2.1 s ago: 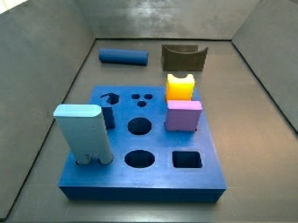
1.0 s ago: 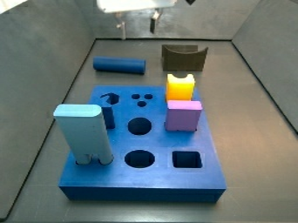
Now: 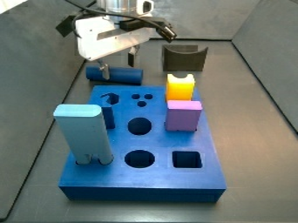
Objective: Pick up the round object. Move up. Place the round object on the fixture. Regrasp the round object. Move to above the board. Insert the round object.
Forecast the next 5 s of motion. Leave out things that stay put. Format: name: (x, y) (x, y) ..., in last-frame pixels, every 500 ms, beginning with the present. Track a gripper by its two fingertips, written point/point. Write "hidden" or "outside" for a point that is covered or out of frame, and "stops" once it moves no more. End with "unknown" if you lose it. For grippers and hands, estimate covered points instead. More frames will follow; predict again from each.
dark blue cylinder: (115, 75) (115, 75) (116, 73) (115, 73) (113, 66) (112, 55) (111, 41) (108, 22) (115, 12) (124, 4) (137, 1)
gripper: (131, 68)/(109, 78) (125, 72)/(104, 82) (118, 74)/(109, 79) (117, 74)/(107, 78) (118, 69)/(109, 74) (116, 57)/(106, 61) (115, 43)/(104, 47) (112, 24)/(101, 28) (112, 9)/(99, 12) (130, 7)/(115, 9) (146, 6)/(131, 7)

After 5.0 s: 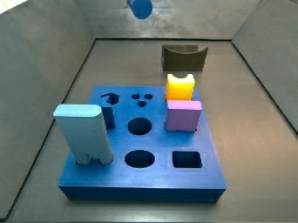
dark blue cylinder: (137, 1) (154, 0) (168, 0) (178, 0) (186, 3) (188, 21) (187, 39) (187, 45) stops
gripper: (146, 6)/(131, 7) (162, 6)/(147, 7) (176, 6)/(161, 7) (186, 6)/(171, 7) (197, 7)/(182, 7) (194, 29)/(180, 29) (192, 52)/(180, 51) (198, 53)/(174, 52) (204, 36)/(175, 35) (208, 17)/(177, 15) outside

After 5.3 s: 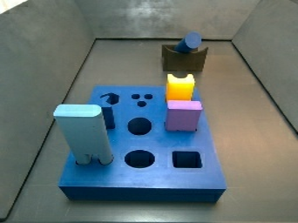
dark blue cylinder: (186, 46) (186, 46) (186, 46) (186, 46) (186, 46) (186, 46) (186, 46) (186, 46) (186, 45) (187, 38) (191, 19)
gripper: outside outside outside outside outside outside outside (206, 25)/(175, 24) (203, 45)/(174, 45) (199, 36)/(185, 36) (206, 9)/(192, 9)

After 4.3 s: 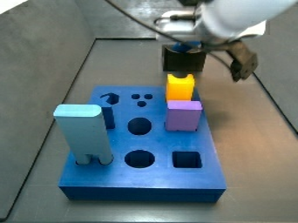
dark blue cylinder: (185, 45) (190, 26) (194, 8) (195, 0) hidden hidden hidden (144, 0) (141, 0) (148, 13) (146, 38)
gripper: (196, 44)/(183, 44) (204, 18)/(190, 19) outside outside outside outside outside outside outside outside (169, 20)/(141, 21)

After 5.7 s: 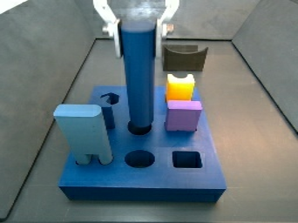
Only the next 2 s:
dark blue cylinder: (139, 75) (137, 86) (137, 86) (138, 91) (138, 103)
gripper: (155, 57)/(127, 57) (152, 69)/(125, 68) (152, 69)/(125, 69) (153, 69)/(126, 68) (153, 87)/(128, 86)

